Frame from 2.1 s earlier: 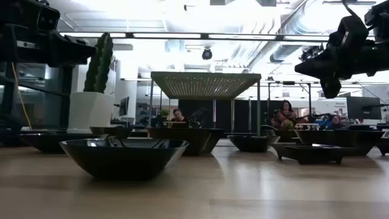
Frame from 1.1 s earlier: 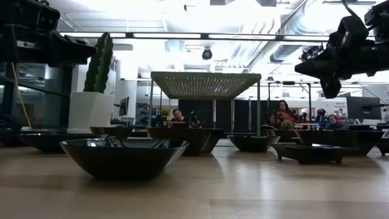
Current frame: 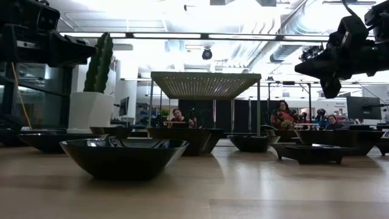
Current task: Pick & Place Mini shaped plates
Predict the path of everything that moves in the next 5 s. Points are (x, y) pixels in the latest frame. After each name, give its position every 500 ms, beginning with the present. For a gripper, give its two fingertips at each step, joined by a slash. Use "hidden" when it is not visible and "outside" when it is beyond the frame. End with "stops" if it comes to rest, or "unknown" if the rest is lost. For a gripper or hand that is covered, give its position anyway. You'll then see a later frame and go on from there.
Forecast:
robot's right gripper: (294, 69)/(294, 70) (294, 69)/(294, 70) (298, 60)/(297, 61) (304, 62)/(304, 63) (293, 78)/(294, 79) (291, 99)/(300, 100) (294, 117)/(304, 117) (289, 128)/(299, 129) (291, 133)/(300, 134) stops

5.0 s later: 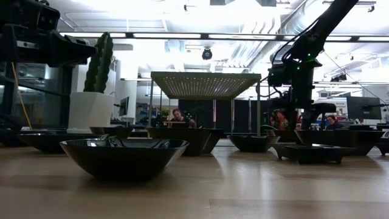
black hexagonal mini plate: (283, 136) (283, 134) (282, 120) (272, 92) (248, 78) (224, 75) (205, 72) hidden hidden hidden hidden
robot's right gripper: (293, 134)/(301, 135) (296, 133)/(296, 133) (294, 116)/(294, 116) (282, 89)/(282, 89) (256, 65)/(256, 65) (225, 69)/(225, 69) (214, 74)/(215, 74) (216, 78)/(217, 78) (212, 82)/(213, 82) stops

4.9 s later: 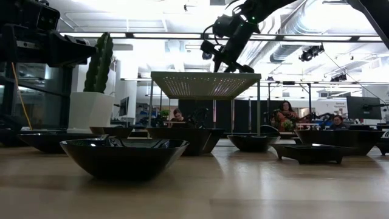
robot's right gripper: (211, 81)/(214, 83) (215, 68)/(221, 73) (252, 55)/(258, 58) (287, 41)/(292, 43) (336, 74)/(342, 79) (353, 100)/(361, 104) (355, 116)/(364, 120) (354, 131)/(363, 134) (350, 139)/(357, 140) (350, 139)/(351, 139) (353, 139)/(353, 139)

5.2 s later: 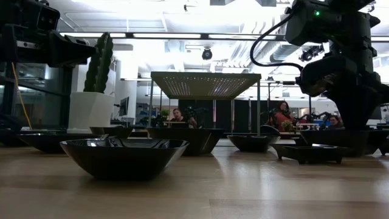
black hexagonal mini plate: (343, 143) (343, 126) (311, 63) (277, 11) (251, 6) (223, 16) (201, 27) (196, 41) (199, 59) (198, 67) (198, 71)
robot's right gripper: (354, 137)/(354, 137) (352, 117)/(352, 117) (326, 63)/(326, 63) (288, 3)/(288, 3) (262, 10)/(262, 10) (232, 22)/(232, 22) (210, 27)/(210, 27) (209, 43)/(209, 43) (211, 58)/(211, 58) (210, 67)/(210, 67) (211, 69)/(211, 69)

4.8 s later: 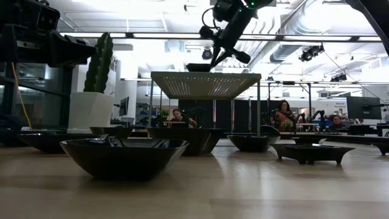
robot's right gripper: (210, 68)/(210, 68) (210, 71)/(210, 71) (210, 73)/(210, 73) (210, 73)/(210, 73) (208, 76)/(208, 76) (209, 77)/(211, 78) (211, 65)/(217, 68) (246, 51)/(252, 53) (276, 40)/(281, 43) (323, 31)/(320, 43) (324, 66)/(304, 74)

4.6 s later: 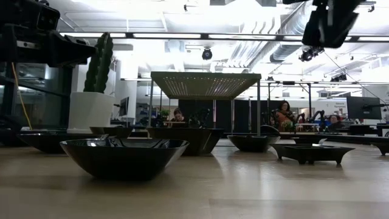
black hexagonal mini plate: (185, 141) (185, 141) (185, 141) (185, 141) (185, 141) (184, 141) (183, 141) (186, 141) (169, 108) (145, 49) hidden
robot's right gripper: (336, 28)/(329, 43) (306, 81)/(288, 86) (214, 107)/(203, 103) (215, 125)/(203, 119) (213, 135)/(201, 128) (209, 137)/(197, 130) (206, 135)/(202, 133) (204, 134)/(203, 133) (185, 99)/(185, 99) (157, 40)/(157, 40) outside

